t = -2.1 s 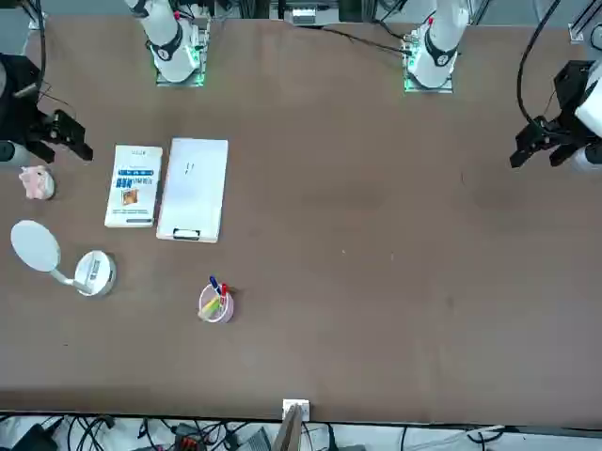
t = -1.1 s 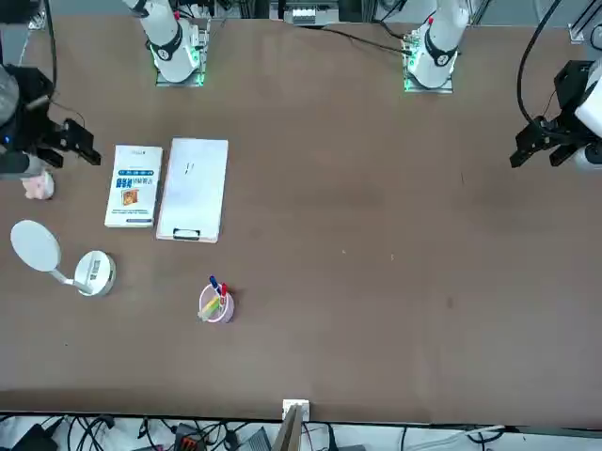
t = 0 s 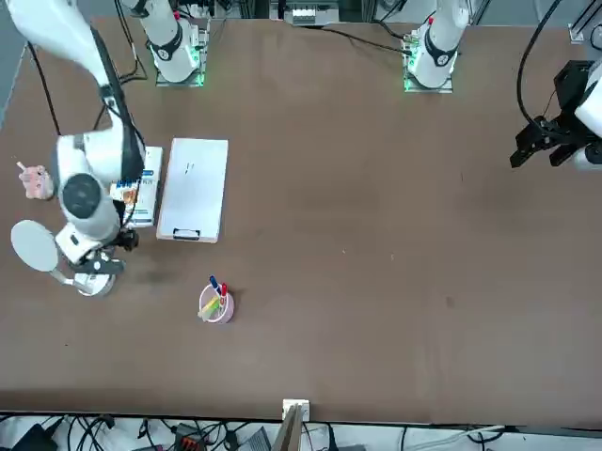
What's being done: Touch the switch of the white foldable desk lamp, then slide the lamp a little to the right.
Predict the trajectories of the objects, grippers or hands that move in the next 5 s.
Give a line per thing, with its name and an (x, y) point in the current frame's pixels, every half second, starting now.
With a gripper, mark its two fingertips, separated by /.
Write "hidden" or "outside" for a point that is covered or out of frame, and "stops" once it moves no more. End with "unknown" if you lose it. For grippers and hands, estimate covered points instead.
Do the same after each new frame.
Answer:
left gripper: (133, 247)/(106, 251) (137, 258)/(113, 262) (134, 263)/(110, 267) (136, 266)/(111, 270) (137, 270)/(112, 274) (139, 273)/(114, 276) (137, 274)/(114, 278) (133, 271)/(109, 277) (115, 272)/(93, 280) (98, 271)/(82, 286) (80, 269)/(73, 293)

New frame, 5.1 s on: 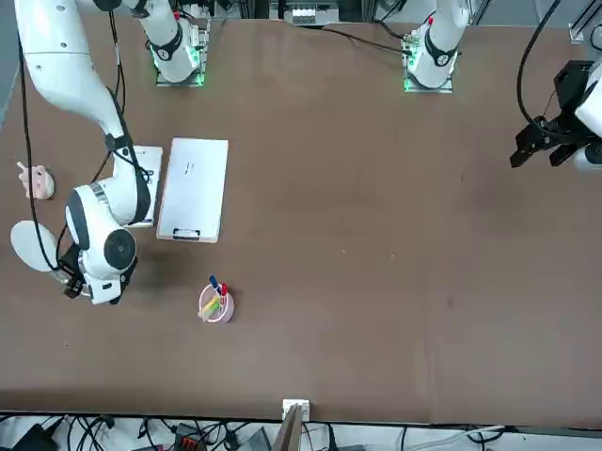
white foldable desk lamp: (63, 258) (63, 258) (63, 258) (63, 258) (63, 258) (62, 259) (59, 256) (52, 239) (43, 224) (41, 215) (46, 210)
left gripper: (75, 268)/(71, 295) (72, 273)/(72, 306) (75, 276)/(80, 307) (72, 278)/(77, 307) (66, 280)/(73, 306) (64, 282)/(73, 305) (59, 280)/(69, 301) (41, 266)/(49, 287) (16, 252)/(24, 274) (15, 239)/(21, 256) (26, 235)/(30, 252)

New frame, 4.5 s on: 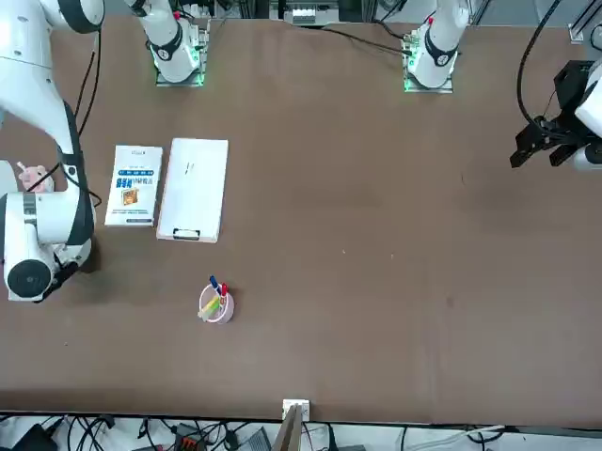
left gripper: (15, 239)/(21, 256) (26, 235)/(30, 252) (37, 234)/(39, 251) (37, 236)/(38, 254) (39, 246)/(32, 272) (67, 251)/(45, 281) (97, 224)/(65, 249) (104, 176)/(71, 186) (103, 138)/(66, 144) (103, 133)/(66, 137) (100, 139)/(63, 140)

